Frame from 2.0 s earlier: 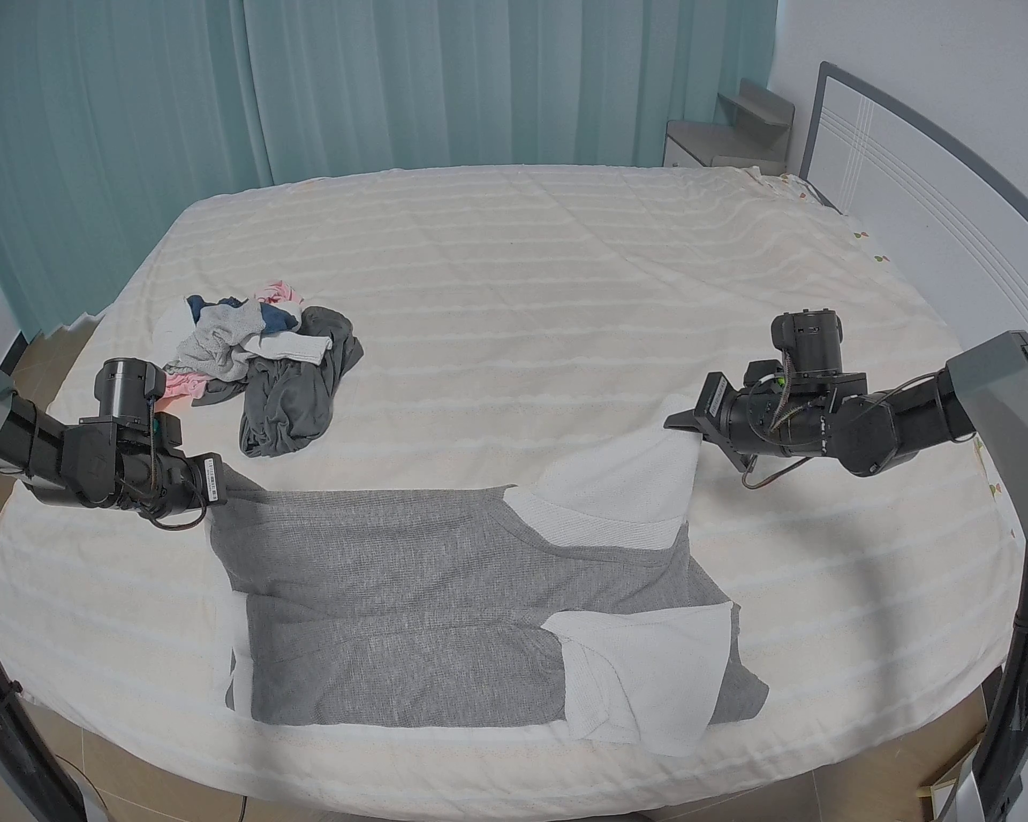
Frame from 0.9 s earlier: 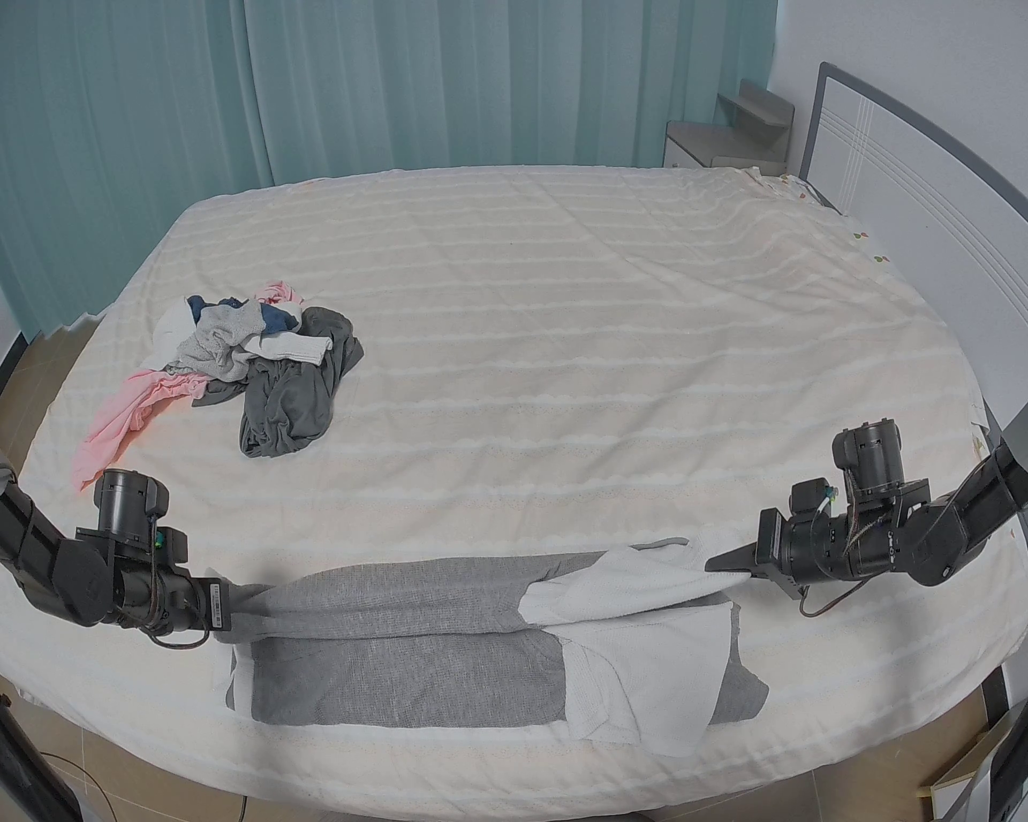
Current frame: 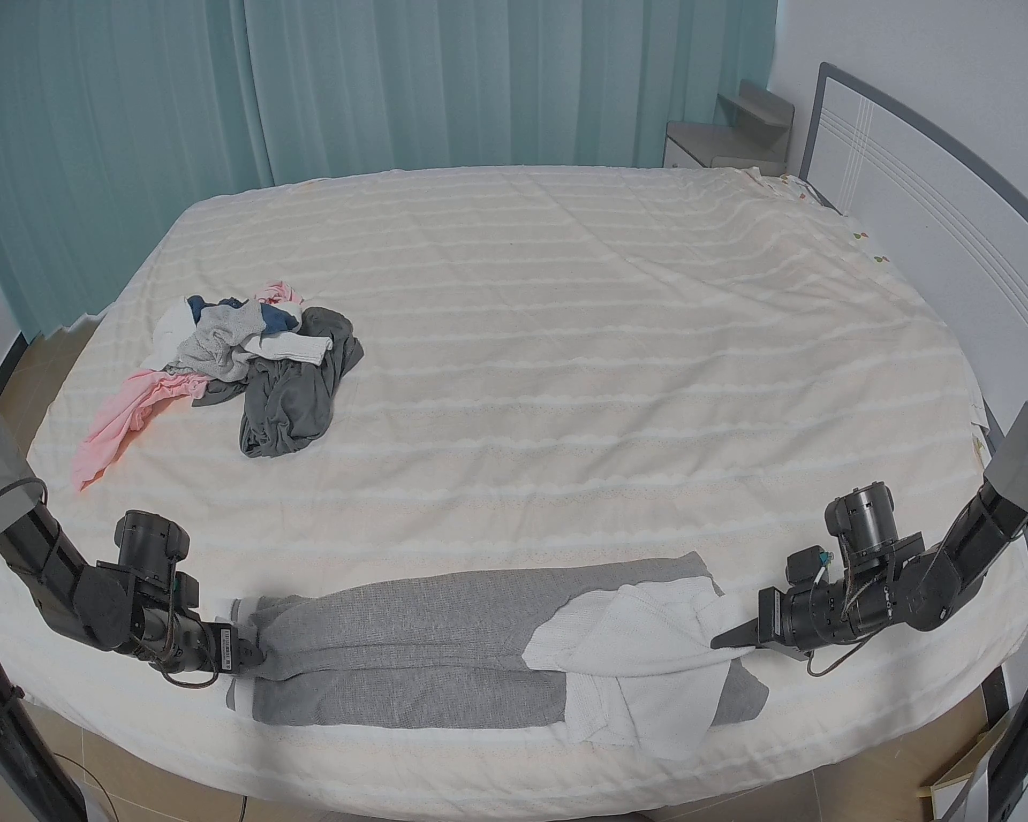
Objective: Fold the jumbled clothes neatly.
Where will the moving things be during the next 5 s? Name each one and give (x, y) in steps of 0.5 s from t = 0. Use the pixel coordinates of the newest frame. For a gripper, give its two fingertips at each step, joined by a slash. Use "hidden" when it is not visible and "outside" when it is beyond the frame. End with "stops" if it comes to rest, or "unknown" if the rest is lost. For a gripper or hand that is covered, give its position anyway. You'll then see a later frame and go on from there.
robot's left gripper: (192, 649)/(257, 653) (161, 611)/(229, 605) (141, 554)/(206, 536) (255, 587)/(329, 573) (282, 634)/(355, 622) (296, 642)/(367, 626) stops
robot's right gripper: (711, 639)/(714, 640) (708, 638)/(710, 638) (709, 657)/(712, 657) (693, 632)/(743, 631) (703, 576)/(752, 581) (666, 609)/(719, 598) (656, 642)/(710, 621) (669, 652)/(687, 644) (685, 638)/(688, 637) (699, 616)/(702, 615) (680, 567)/(683, 566)

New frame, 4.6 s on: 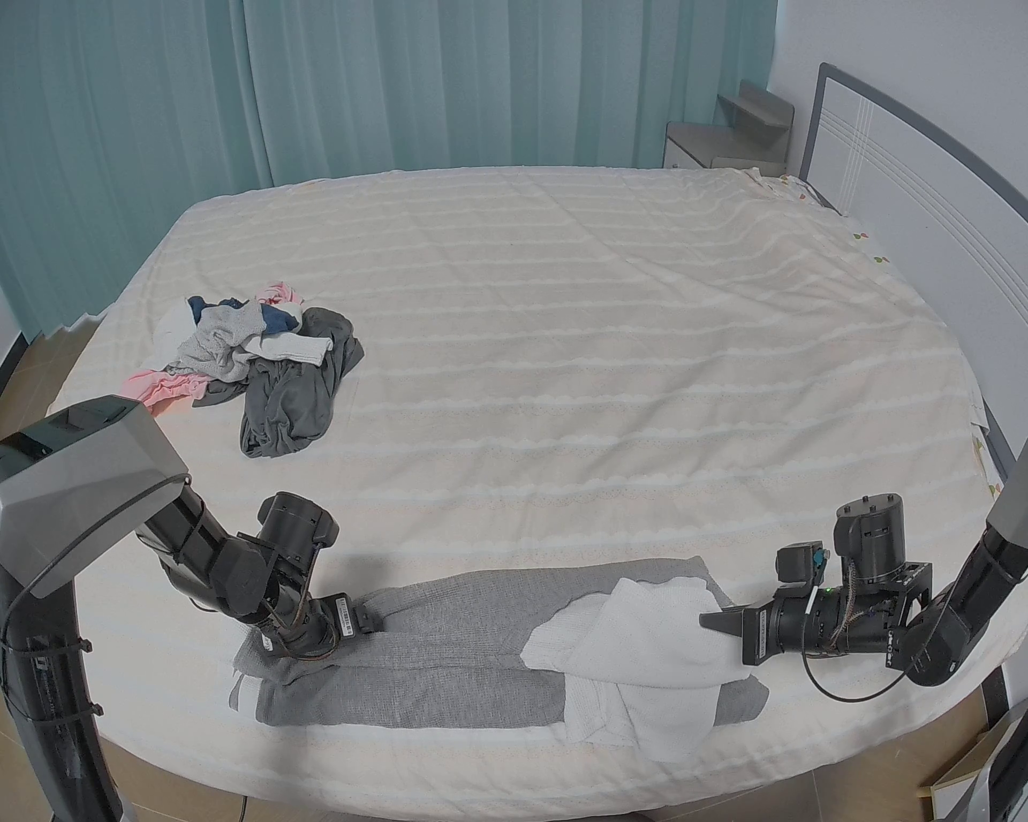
robot's left gripper: (300, 646)/(371, 628) (301, 646)/(371, 628) (301, 646)/(372, 629) (301, 646)/(372, 628) (301, 646)/(372, 628) (301, 646)/(372, 628) (301, 646)/(372, 628) (302, 643)/(372, 625) (302, 643)/(372, 624) (261, 599)/(332, 577) (203, 635)/(274, 640)
robot's right gripper: (700, 607)/(703, 606) (672, 561)/(676, 560) (658, 540)/(661, 539) (656, 539)/(659, 539) (648, 555)/(666, 551) (668, 527)/(728, 521) (668, 562)/(731, 551) (676, 601)/(738, 589) (716, 614)/(778, 610) (720, 580)/(781, 591) (742, 608)/(801, 618)

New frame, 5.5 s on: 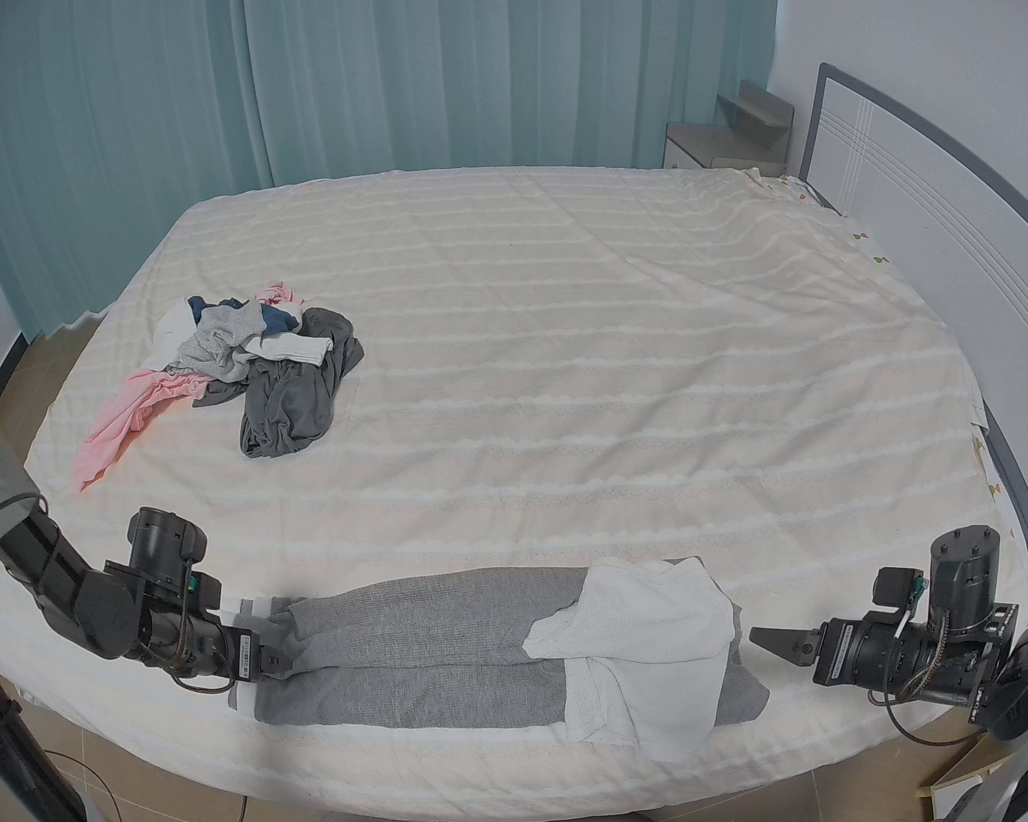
gray shirt with white sleeves and trim: (504, 652) (504, 652) (503, 652) (501, 653) (490, 654) (444, 656) (351, 652) (298, 648) (299, 646) (323, 646) (351, 648)
robot's left gripper: (216, 650)/(286, 661) (232, 655)/(300, 662) (239, 652)/(306, 658) (269, 653)/(278, 653) (242, 641)/(251, 640) (171, 619)/(179, 617) (75, 604)/(81, 602) (44, 572)/(50, 569) (97, 572)/(105, 571) (218, 573)/(229, 574) (354, 584)/(366, 586)
robot's right gripper: (754, 627)/(812, 629) (756, 633)/(812, 632) (754, 634)/(812, 634) (755, 635)/(812, 635) (759, 636)/(813, 646) (761, 644)/(815, 656) (762, 650)/(816, 661) (762, 655)/(816, 665) stops

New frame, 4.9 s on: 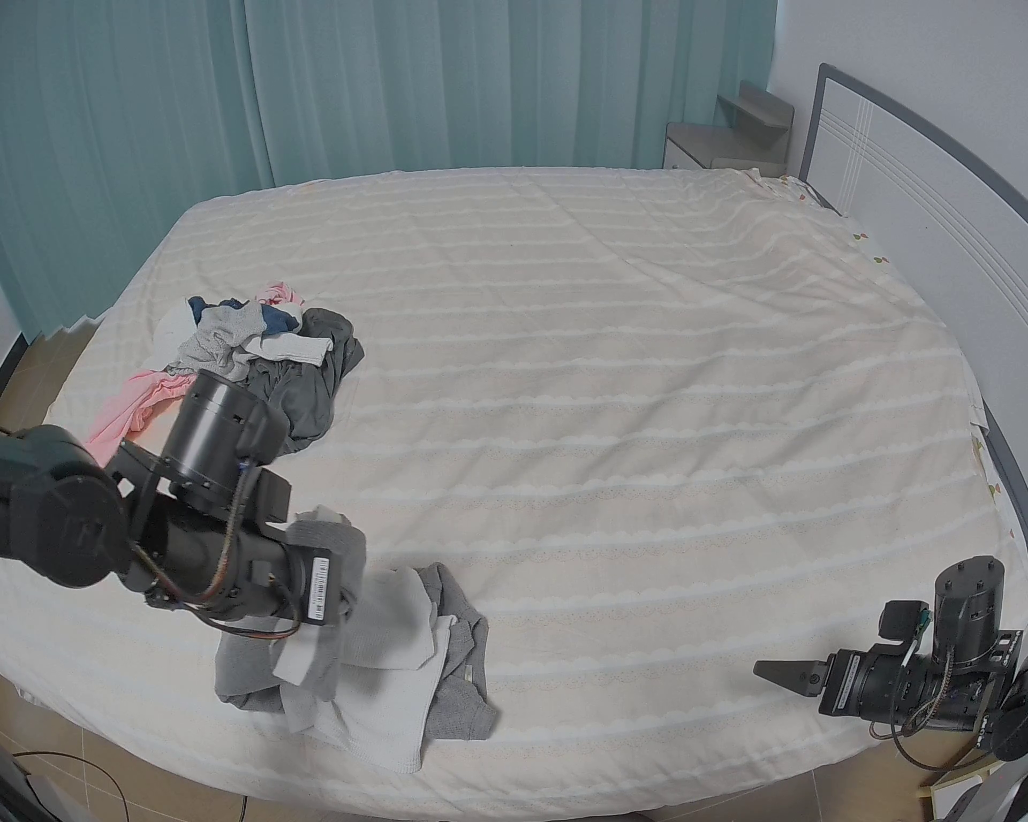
gray shirt with white sleeves and trim: (347, 647) (365, 651) (384, 656) (395, 658) (395, 658) (395, 658) (395, 658) (392, 655) stops
robot's left gripper: (330, 585)/(343, 586) (424, 600)/(437, 601) (396, 607)/(493, 614) (345, 578)/(442, 578) (232, 590)/(315, 586) (238, 615)/(313, 602) (289, 606)/(292, 606) (266, 574)/(269, 574) (254, 543)/(257, 542) (194, 556)/(256, 524) (187, 594)/(240, 560)
robot's right gripper: (758, 659)/(812, 667) (757, 658)/(811, 665) (750, 665)/(805, 670) (724, 656)/(782, 659) (641, 657)/(709, 653) (621, 675)/(692, 667) (624, 679)/(694, 670) (627, 678)/(698, 669) (629, 680)/(700, 671) (631, 683)/(702, 673) (636, 690)/(706, 680)

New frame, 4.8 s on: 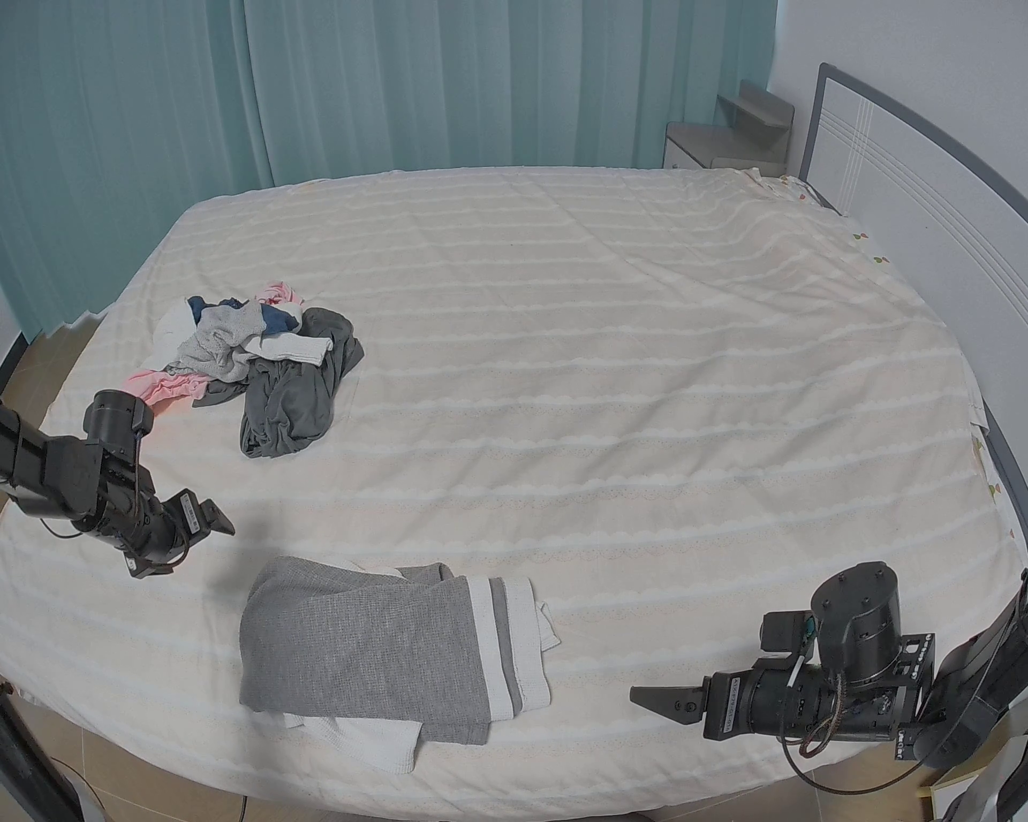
gray shirt with white sleeves and trim: (387, 652) (387, 652) (387, 652) (389, 652) (384, 652) (299, 627) (215, 601) (164, 586) stops
robot's left gripper: (169, 569)/(226, 533) (197, 612)/(251, 601) (220, 619)/(269, 618) (246, 628)/(295, 630) (270, 634)/(275, 634) (190, 588)/(195, 586) (74, 562)/(77, 558) (30, 582)/(62, 546) outside/(27, 527) (5, 522)/(39, 485) (99, 624)/(133, 671)
robot's right gripper: (633, 686)/(704, 676) (640, 697)/(710, 686) (638, 702)/(709, 688) (633, 694)/(705, 678) (631, 689)/(704, 675) (637, 681)/(711, 669) (655, 665)/(729, 656) (674, 650)/(747, 644) (739, 607)/(802, 610) (869, 573)/(918, 583) (967, 607)/(1011, 607)

